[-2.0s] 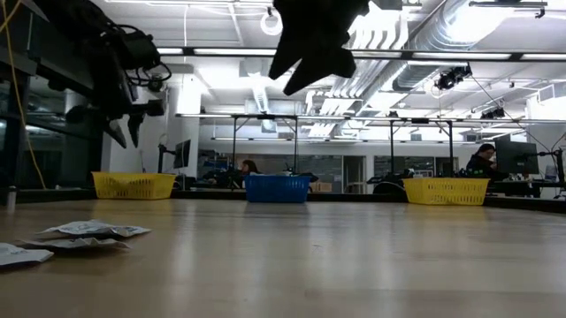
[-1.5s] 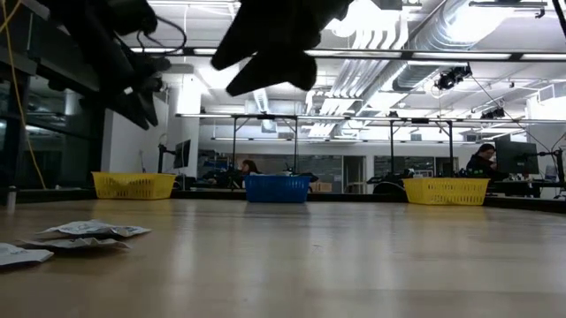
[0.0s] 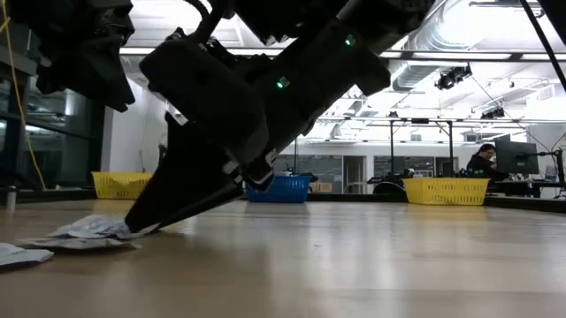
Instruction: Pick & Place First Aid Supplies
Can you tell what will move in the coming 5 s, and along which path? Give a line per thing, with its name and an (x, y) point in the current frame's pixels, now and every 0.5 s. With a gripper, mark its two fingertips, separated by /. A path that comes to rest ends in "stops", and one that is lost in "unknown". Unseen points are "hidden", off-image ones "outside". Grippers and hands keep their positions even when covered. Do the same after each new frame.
white packet with blue print: (101, 228) (109, 229) (129, 131) (170, 66) (203, 13) (198, 5) hidden hidden (106, 30) hidden hidden
robot's left gripper: (127, 93)/(134, 85) (126, 93)/(133, 85) (129, 89)/(136, 80) (173, 17)/outside outside outside outside outside (103, 10)/(103, 10) outside outside
robot's right gripper: (160, 259)/(174, 254) (163, 242)/(163, 242) (167, 114)/(167, 114) (210, 42)/(210, 42) (229, 1)/(229, 2) outside outside outside outside outside outside

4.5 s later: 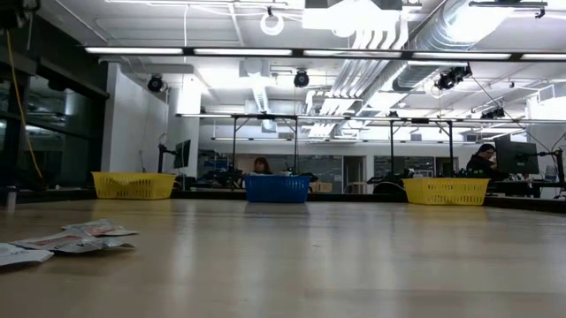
small packet with orange print: (100, 229) (100, 229) (100, 229) (100, 229) (100, 229) (100, 229) (100, 229) (100, 229) (136, 227) (140, 227) (142, 227)
robot's left gripper: outside outside outside outside (95, 129)/(80, 112) (101, 175)/(96, 173) (97, 174)/(96, 174) (92, 189)/(92, 189) (96, 237)/(96, 237) (108, 235)/(108, 235) (109, 235)/(109, 235)
robot's right gripper: outside outside outside (298, 5)/(304, 19) (319, 46)/(324, 60) (337, 47)/(342, 63) (335, 47)/(340, 63) (334, 48)/(340, 63) (330, 51)/(334, 68) (241, 145)/(237, 136) (223, 199)/(214, 173)

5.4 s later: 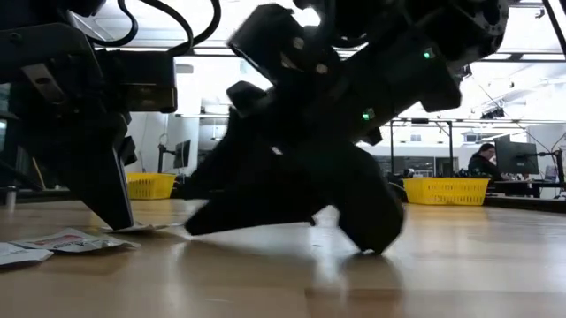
small packet with orange print: (142, 227) (138, 228) (138, 226) (141, 220) (145, 217) (144, 219) (143, 222) (142, 223) (141, 226) (144, 226) (177, 202)
robot's left gripper: (110, 235)/(110, 235) (107, 236)/(107, 236) (106, 236)/(106, 236) (106, 236)/(106, 236) (105, 236)/(105, 236) (106, 236)/(106, 236) (102, 237)/(102, 237) (103, 236)/(103, 236) (107, 234)/(107, 234) (108, 233)/(108, 233) (135, 182)/(132, 177)
robot's right gripper: (192, 230)/(184, 198) (167, 275)/(163, 237) (199, 282)/(193, 245) (202, 271)/(196, 241) (201, 266)/(200, 262) (201, 251)/(201, 251) (199, 244)/(198, 238) (177, 248)/(174, 217) (174, 237)/(172, 218) (178, 230)/(178, 230) (184, 222)/(184, 222)

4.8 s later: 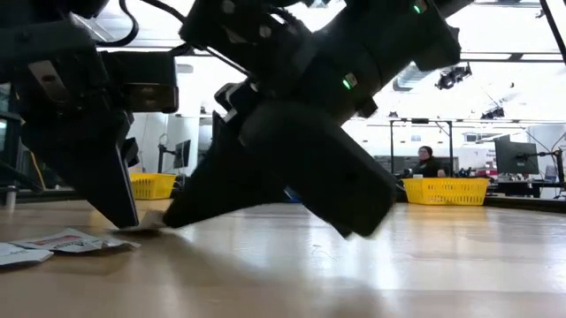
small packet with orange print: (148, 222) (221, 173) (297, 130) (374, 121) (411, 144) hidden hidden hidden hidden hidden hidden
robot's left gripper: (125, 212)/(124, 210) (116, 144)/(112, 135) (135, 92)/(135, 85) (149, 60)/(150, 54) (144, 44)/(144, 38) (135, 52)/(135, 48) (136, 52)/(135, 48) (131, 55)/(129, 50) (120, 77)/(112, 65) (59, 81)/(52, 47) outside
robot's right gripper: (175, 219)/(175, 219) (217, 215)/(217, 215) (298, 113)/(298, 113) (376, 112)/(376, 112) (415, 144)/(415, 144) (436, 163)/(436, 163) (427, 167)/(435, 164) (385, 171)/(394, 171) (309, 137)/(317, 143) (297, 99)/(302, 112) (317, 88)/(321, 101)

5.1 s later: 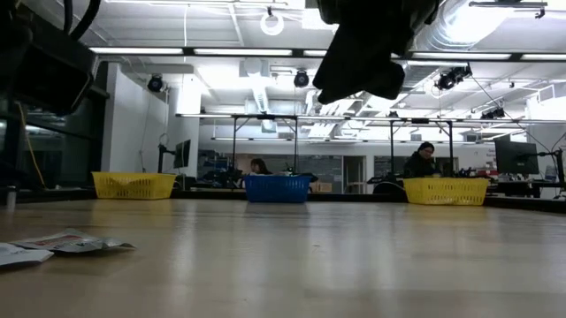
white packet with small black text: (14, 255) (14, 255) (20, 258) (12, 249) (21, 133) (63, 90) (126, 95) (147, 119) (141, 143) hidden hidden
robot's left gripper: outside outside outside outside outside (66, 43)/(66, 43) (131, 65)/(131, 65) (147, 104)/(147, 104) (135, 132)/(135, 132) (127, 143)/(127, 143) (124, 143)/(131, 148)
robot's right gripper: (319, 86)/(323, 99) (324, 82)/(328, 97) (331, 83)/(335, 98) (336, 83)/(339, 97) (340, 85)/(343, 99) (342, 89)/(344, 102) (333, 99)/(338, 109) (320, 114)/(326, 121) (313, 124)/(321, 130) stops

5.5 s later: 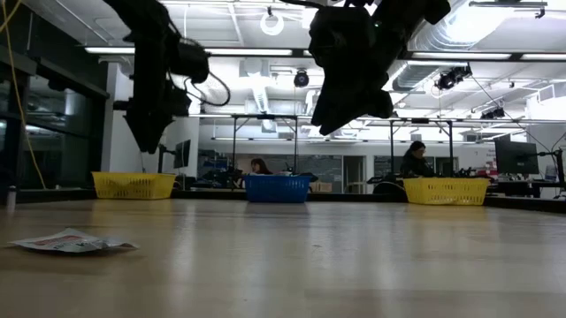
white packet with red print: (73, 242) (73, 242) (73, 242) (73, 242) (73, 242) (74, 240) (81, 238) (94, 236) (161, 175) (260, 75) (278, 57)
robot's left gripper: (144, 142)/(151, 144) (143, 124)/(151, 122) (121, 115)/(119, 100) (73, 170)/(47, 157) (89, 196)/(63, 189) (80, 242)/(49, 248) (43, 265)/(17, 274) (38, 266)/(38, 266) (167, 136)/(167, 136) (262, 37)/(262, 37) (268, 28)/(268, 28)
robot's right gripper: (316, 124)/(323, 132) (363, 141)/(368, 146) (408, 138)/(408, 141) (420, 136)/(419, 139) (428, 132)/(427, 136) (431, 133)/(430, 137) (430, 133)/(429, 137) (426, 129)/(426, 134) (384, 94)/(385, 106) (326, 17)/(328, 42) (301, 38)/(307, 57)

